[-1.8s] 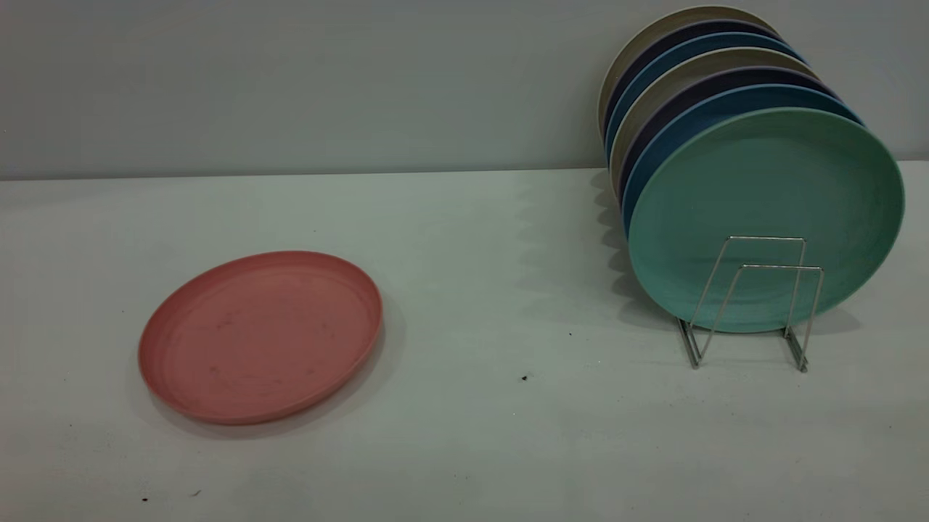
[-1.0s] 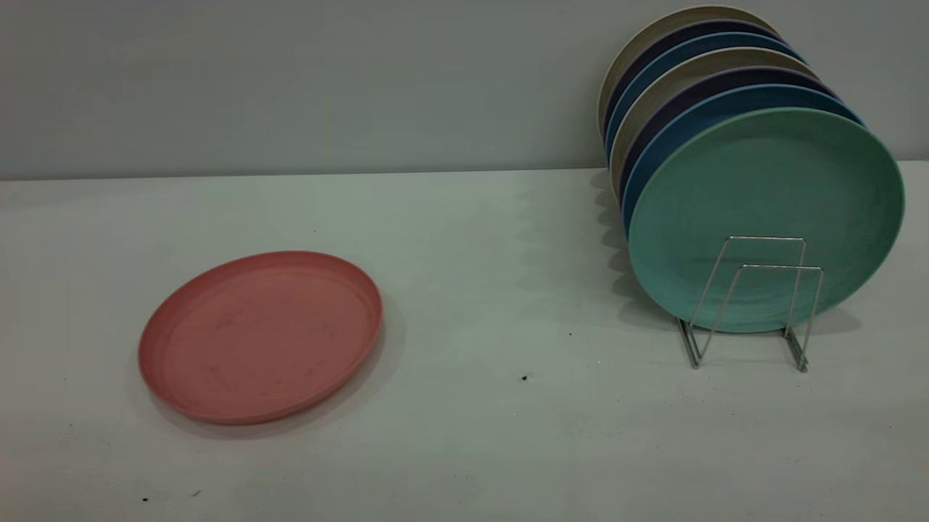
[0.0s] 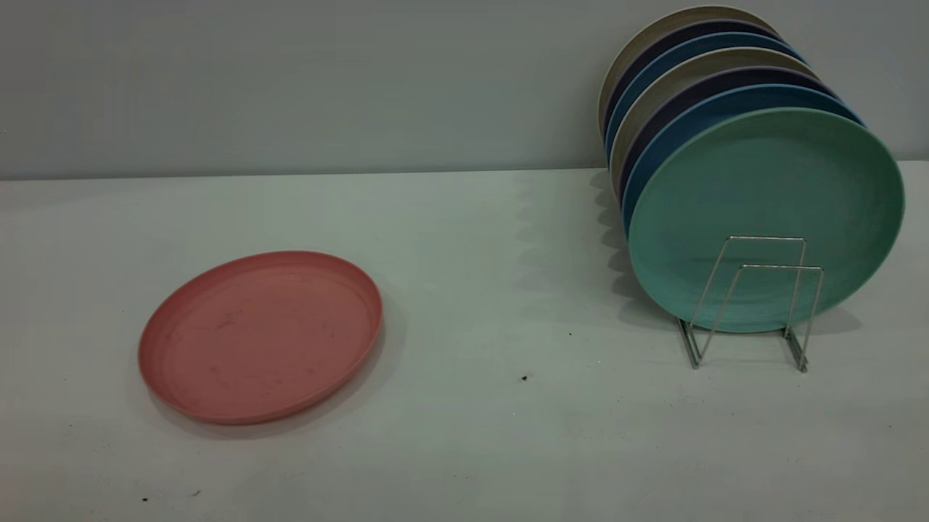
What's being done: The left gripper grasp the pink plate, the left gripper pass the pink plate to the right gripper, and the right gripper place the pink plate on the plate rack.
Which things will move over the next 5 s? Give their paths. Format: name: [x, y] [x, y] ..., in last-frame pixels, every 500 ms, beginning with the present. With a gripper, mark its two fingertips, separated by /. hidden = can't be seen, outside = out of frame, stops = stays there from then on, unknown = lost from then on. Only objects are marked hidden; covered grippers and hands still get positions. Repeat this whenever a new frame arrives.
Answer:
pink plate: [261, 336] [261, 336] [261, 336] [261, 336] [261, 336] [261, 336] [268, 325] [281, 302] [331, 270] [423, 231] [502, 273]
robot's left gripper: outside outside [2, 276]/[66, 252] [70, 313]/[121, 280] [91, 366]/[135, 325] [133, 414]/[170, 372] [160, 397]/[180, 372] [170, 384]/[171, 383] [205, 306]/[206, 305] [305, 271]/[306, 270] [374, 296]/[375, 296]
robot's right gripper: outside outside outside outside outside outside outside outside [826, 143]/[861, 160] [718, 188]/[745, 204] [693, 203]/[717, 221]

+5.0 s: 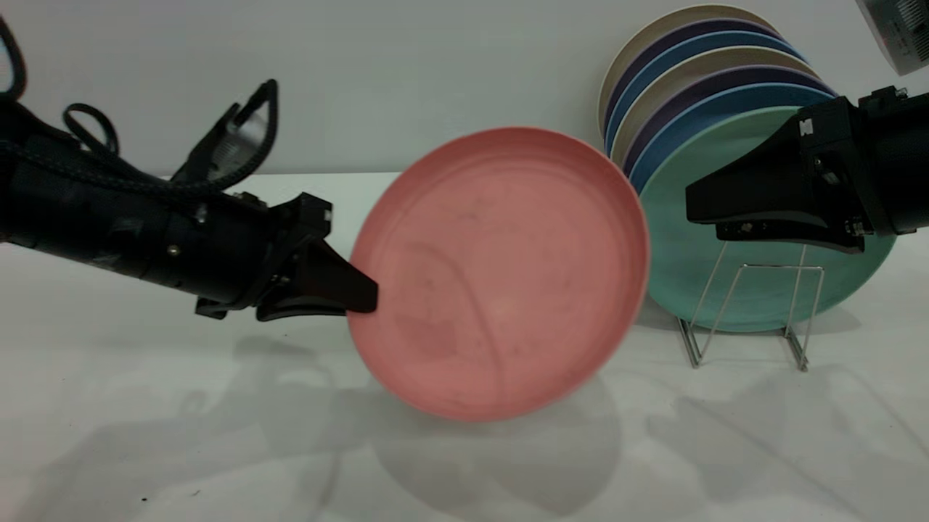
pink plate: [498, 274] [555, 259] [604, 247] [622, 247] [620, 250] [617, 252] [641, 278] [697, 307] [804, 248] [870, 166] [840, 127]
robot's left gripper: [369, 298]/[370, 298] [431, 278]/[432, 278] [460, 269]/[461, 268] [465, 267]/[467, 266] [466, 267]/[472, 262] [463, 277]/[498, 249] [459, 297]/[498, 267] [274, 335]/[312, 309] [247, 332]/[281, 303] stops
robot's right gripper: [693, 203]/[717, 221] [689, 197]/[712, 216] [694, 201]/[706, 211] [694, 204]/[705, 214] [704, 220]/[710, 224] [702, 218]/[707, 223] [732, 246]/[738, 250] [755, 273]/[762, 273] [842, 156]/[844, 148] [912, 33]/[912, 24] [874, 31]/[873, 22]

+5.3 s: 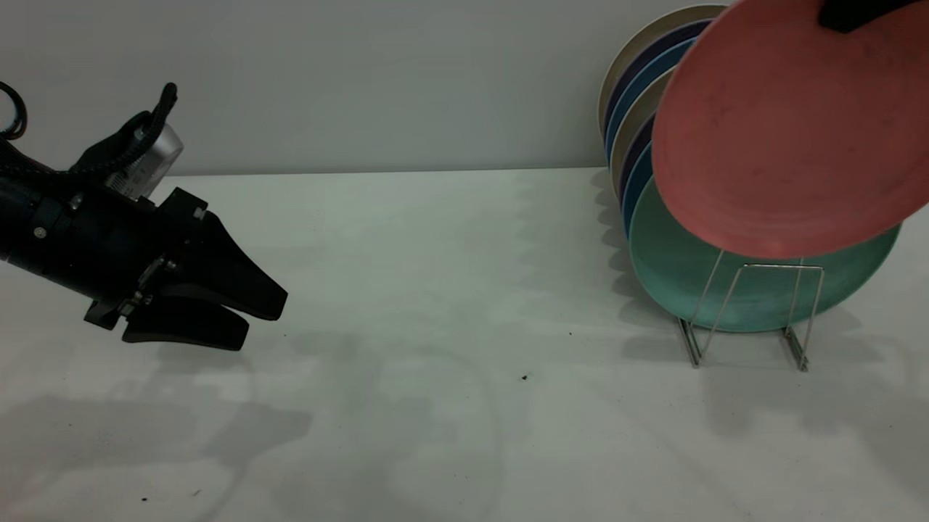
pink plate: [806, 113] [802, 134] [797, 167] [781, 208] [774, 230] [777, 236] [780, 242] stops
robot's left gripper: [244, 333]/[279, 305] [244, 333]/[279, 304] [243, 333]/[279, 305] [241, 333]/[277, 305] [227, 331]/[265, 302] [60, 230]/[121, 217] outside outside outside outside outside
robot's right gripper: [834, 19]/[833, 9] [826, 34]/[824, 24] [807, 90]/[806, 80] [795, 115]/[793, 86] [806, 146]/[803, 109] [857, 94]/[910, 95] outside outside outside outside outside

